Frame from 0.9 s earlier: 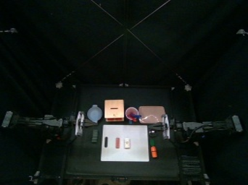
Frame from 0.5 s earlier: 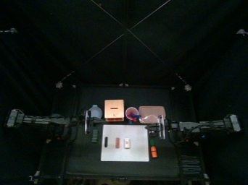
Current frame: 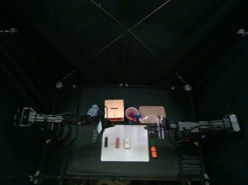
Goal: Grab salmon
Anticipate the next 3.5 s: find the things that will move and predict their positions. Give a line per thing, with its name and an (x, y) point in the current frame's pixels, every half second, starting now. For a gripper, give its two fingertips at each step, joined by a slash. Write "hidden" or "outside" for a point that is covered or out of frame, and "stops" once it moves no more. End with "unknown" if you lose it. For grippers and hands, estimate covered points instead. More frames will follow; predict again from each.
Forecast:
left gripper: (115, 126)/(115, 126) (114, 126)/(113, 129) (115, 129)/(113, 134) (119, 134)/(117, 140) (120, 138)/(118, 145) (121, 140)/(118, 148) stops

